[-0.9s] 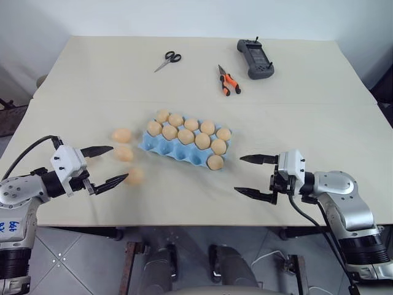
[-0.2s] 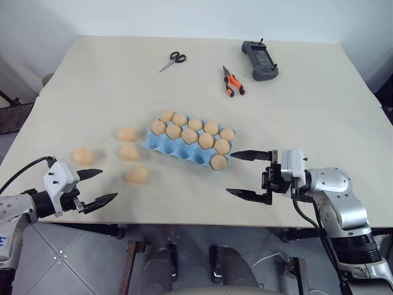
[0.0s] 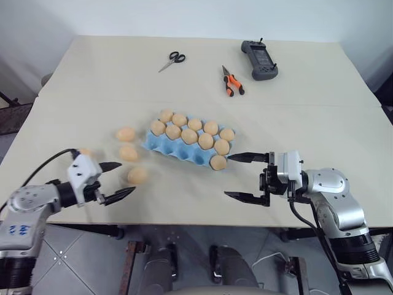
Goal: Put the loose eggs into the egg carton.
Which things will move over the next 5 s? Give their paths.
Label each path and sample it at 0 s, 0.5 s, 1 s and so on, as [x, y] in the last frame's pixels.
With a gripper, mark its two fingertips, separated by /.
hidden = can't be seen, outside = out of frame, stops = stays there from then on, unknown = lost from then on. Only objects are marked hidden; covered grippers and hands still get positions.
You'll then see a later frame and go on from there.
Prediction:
brown egg: [137, 176] [137, 175] [177, 144] [187, 148] [197, 152] [203, 155] stops
brown egg: [128, 153] [127, 153] hidden hidden hidden [131, 152] [133, 151] [130, 150] [132, 143] [170, 136] [186, 145]
left gripper: [122, 164]/[136, 187] [139, 166]/[151, 181] [176, 138]/[189, 151] [157, 138]/[171, 156] [138, 139]/[153, 161] [97, 146]/[118, 165] [89, 149]/[114, 165] [124, 137]/[142, 153] [133, 133]/[146, 147] [173, 128]/[183, 143] [188, 130]/[196, 151]
right gripper: [227, 157]/[223, 192] [225, 153]/[220, 188] [248, 160]/[239, 192] [246, 156]/[236, 187] [243, 152]/[232, 183] [243, 149]/[233, 180] [243, 149]/[235, 181] [240, 147]/[232, 179] [241, 152]/[233, 184] [243, 145]/[232, 177] [239, 152]/[227, 182]

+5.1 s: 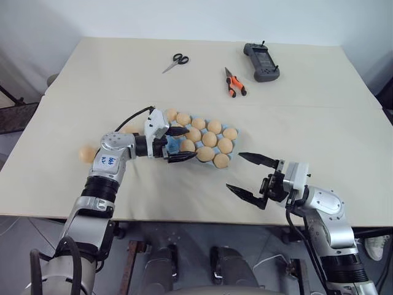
brown egg: [88, 154] hidden [88, 154] [88, 155] [91, 148] [116, 132] [154, 139] [170, 142] stops
left gripper: [189, 131]/[198, 154] [127, 116]/[145, 136] [55, 162]/[87, 170] [47, 151]/[79, 152] [79, 140]/[99, 142] [123, 121]/[135, 128] [158, 124]/[169, 140] [133, 120]/[148, 138] [87, 145]/[112, 160] [114, 124]/[135, 133] [125, 125]/[139, 131]
right gripper: [238, 154]/[226, 184] [233, 151]/[222, 182] [226, 153]/[218, 184] [224, 153]/[218, 186] [224, 153]/[217, 186] [226, 153]/[217, 184] [230, 154]/[220, 184] [233, 151]/[222, 182] [242, 149]/[231, 180] stops

